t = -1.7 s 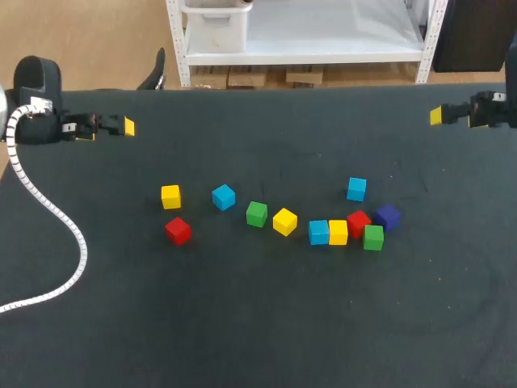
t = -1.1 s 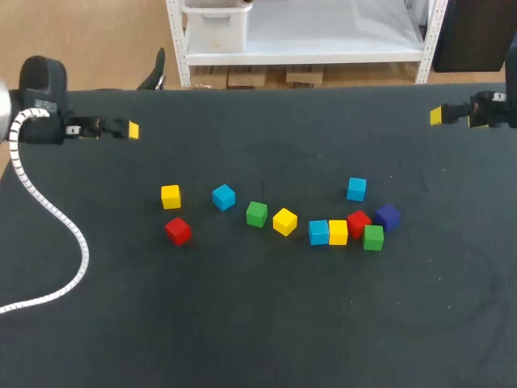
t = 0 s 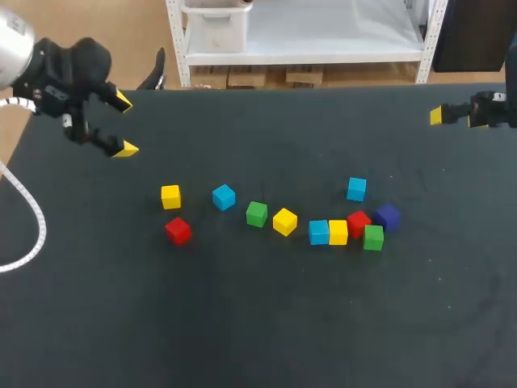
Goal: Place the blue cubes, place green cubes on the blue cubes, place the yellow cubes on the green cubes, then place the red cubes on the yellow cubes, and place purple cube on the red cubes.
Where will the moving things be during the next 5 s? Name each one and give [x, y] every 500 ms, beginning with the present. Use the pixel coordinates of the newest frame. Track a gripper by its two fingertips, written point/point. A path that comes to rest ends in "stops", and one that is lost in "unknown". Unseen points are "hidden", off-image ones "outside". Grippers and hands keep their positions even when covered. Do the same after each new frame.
robot's left gripper: [127, 108]/[132, 149] [134, 110]/[123, 153] [126, 112]/[114, 151] stops
robot's right gripper: [434, 121]/[470, 124] [434, 121]/[470, 124] [434, 121]/[470, 124] [427, 123]/[463, 122] [412, 144]/[438, 122] [422, 151]/[427, 117] [372, 190]/[356, 154] [330, 224]/[320, 186] [322, 248]/[316, 209] [317, 260]/[310, 222] [325, 250]/[321, 216]

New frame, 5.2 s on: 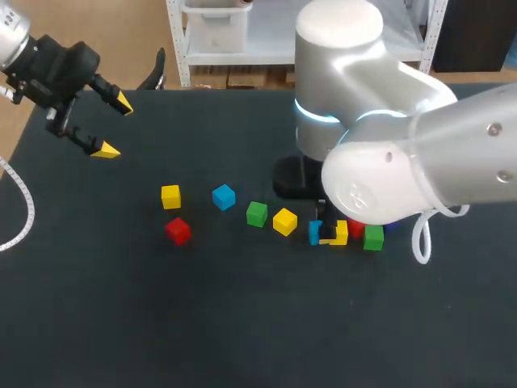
light blue cube: [319, 233] [319, 232] [316, 229] [313, 212] [303, 195] [289, 196] [283, 210] [283, 208] [288, 194] stops
yellow cube: [285, 221] [285, 221] [285, 221] [285, 221] [285, 221] [285, 221] [284, 233] [284, 239] stops
robot's right gripper: [326, 242]/[324, 220] [325, 237]/[322, 221] [321, 235]/[318, 220] [320, 225]/[318, 213] [306, 197]/[304, 184] [292, 201]/[290, 189] [284, 216]/[282, 204] [292, 213]/[290, 201] [292, 196]/[291, 183] [293, 200]/[292, 187] [293, 200]/[292, 187]

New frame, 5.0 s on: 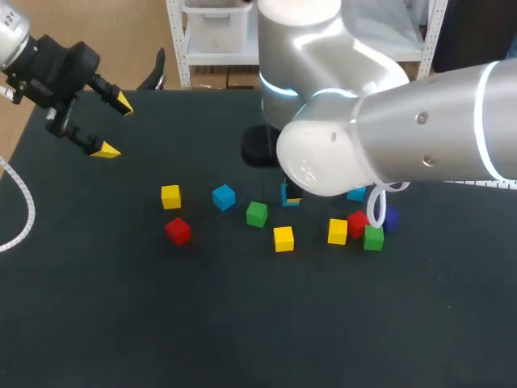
robot's right gripper: [293, 200]/[292, 187] [292, 198]/[291, 185] [292, 197]/[290, 185] [292, 198]/[291, 186] [291, 197]/[290, 185] [292, 200]/[291, 183] [305, 196]/[302, 163] [330, 187]/[328, 154] [347, 184]/[346, 150] [355, 186]/[355, 152] [356, 191]/[356, 157]

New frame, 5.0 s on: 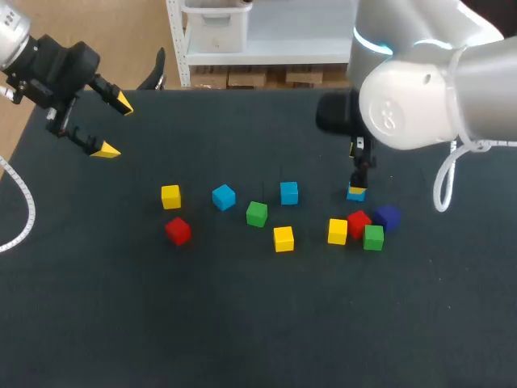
light blue cube: [356, 189] [356, 189] [356, 189] [356, 188] [346, 183] [328, 186] [315, 189] stops
robot's right gripper: [356, 191]/[356, 157] [354, 200]/[355, 166] [359, 202]/[361, 170] [361, 194]/[362, 179] [352, 188]/[351, 176] [335, 191]/[332, 179] [320, 193]/[317, 181] [318, 195]/[316, 184] stops

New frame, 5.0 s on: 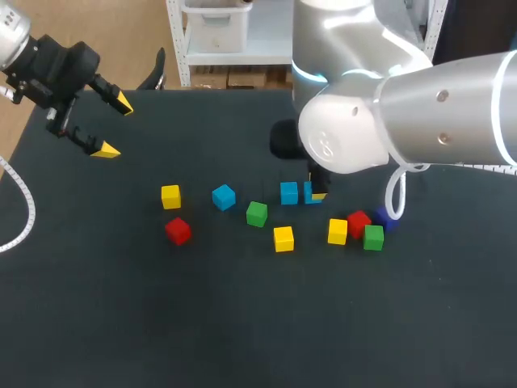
robot's left gripper: [129, 112]/[116, 152] [129, 112]/[116, 152] [129, 112]/[116, 152] [129, 112]/[116, 152] [129, 112]/[116, 152] [129, 112]/[116, 152] [129, 112]/[116, 152] [129, 112]/[116, 152] [152, 134]/[122, 174] [202, 152]/[165, 186] [235, 170]/[202, 202]
robot's right gripper: [318, 197]/[316, 185] [319, 197]/[317, 185] [320, 197]/[318, 185] [320, 200]/[317, 180] [347, 191]/[339, 161] [386, 182]/[379, 154] [399, 188]/[393, 159] stops

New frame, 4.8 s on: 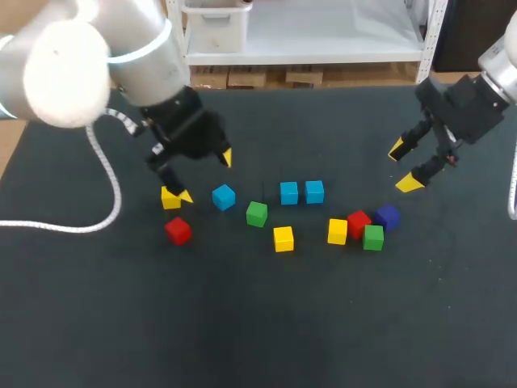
light blue cube: [224, 197] [224, 197] [224, 197] [224, 197] [224, 197] [226, 193] [232, 189] [245, 188] [257, 187] [260, 190] [258, 195]
robot's left gripper: [226, 163]/[191, 196] [237, 178]/[205, 208] [240, 179]/[206, 207] [240, 180]/[206, 206] [233, 187]/[213, 202] [230, 189]/[219, 199] [233, 180]/[229, 191] [247, 179]/[245, 191] [254, 180]/[253, 192] [259, 184]/[260, 196] [253, 190]/[254, 202]

